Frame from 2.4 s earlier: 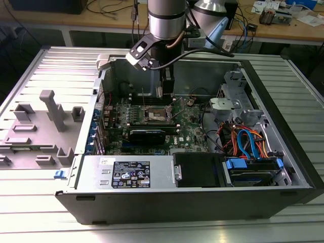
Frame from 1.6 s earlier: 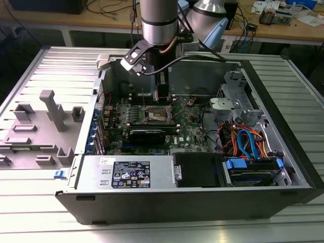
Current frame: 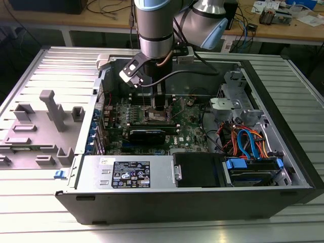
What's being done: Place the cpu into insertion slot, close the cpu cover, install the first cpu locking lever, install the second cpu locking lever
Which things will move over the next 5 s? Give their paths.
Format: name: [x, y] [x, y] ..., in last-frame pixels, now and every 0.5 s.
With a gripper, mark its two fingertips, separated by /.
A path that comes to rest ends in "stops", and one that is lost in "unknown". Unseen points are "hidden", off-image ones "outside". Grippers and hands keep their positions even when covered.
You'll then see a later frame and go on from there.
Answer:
silver square CPU: [159, 104] [159, 105] [159, 106] [159, 106] [158, 108] [157, 111] [156, 112] stops
gripper: [160, 110]/[159, 100] [160, 110]/[159, 100] [160, 110]/[159, 100] [160, 112]/[159, 101] [158, 114]/[157, 104] [157, 118]/[157, 107] [157, 118]/[156, 108] stops

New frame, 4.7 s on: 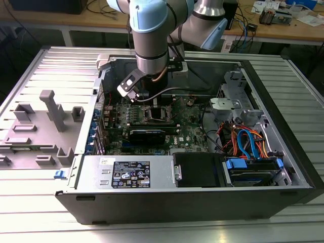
gripper: [157, 120]/[156, 110] [157, 121]/[157, 110] [157, 121]/[157, 110] [157, 121]/[157, 109] [157, 121]/[157, 109] [157, 120]/[157, 108] [158, 118]/[157, 106] [159, 114]/[158, 108] [158, 112]/[158, 110] stops

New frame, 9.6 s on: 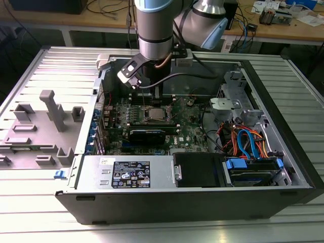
gripper: [157, 107]/[157, 107] [157, 105]/[157, 105] [157, 100]/[157, 100] [157, 99]/[157, 99] [157, 98]/[157, 98] stops

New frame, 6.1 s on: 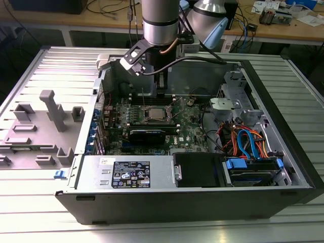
gripper: [160, 98]/[160, 98] [161, 98]/[161, 98] [162, 98]/[162, 98] [162, 98]/[162, 98] [163, 98]/[163, 98] [163, 98]/[163, 98] [164, 98]/[164, 98] [164, 98]/[164, 98] [164, 98]/[164, 98] [166, 98]/[166, 98] [168, 98]/[168, 98]

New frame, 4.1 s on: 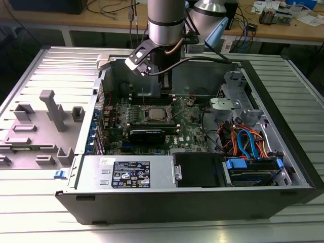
gripper: [164, 98]/[164, 98] [166, 98]/[166, 98] [169, 98]/[169, 98] [170, 98]/[170, 98] [171, 98]/[171, 98] [173, 98]/[173, 98] [174, 98]/[174, 98] stops

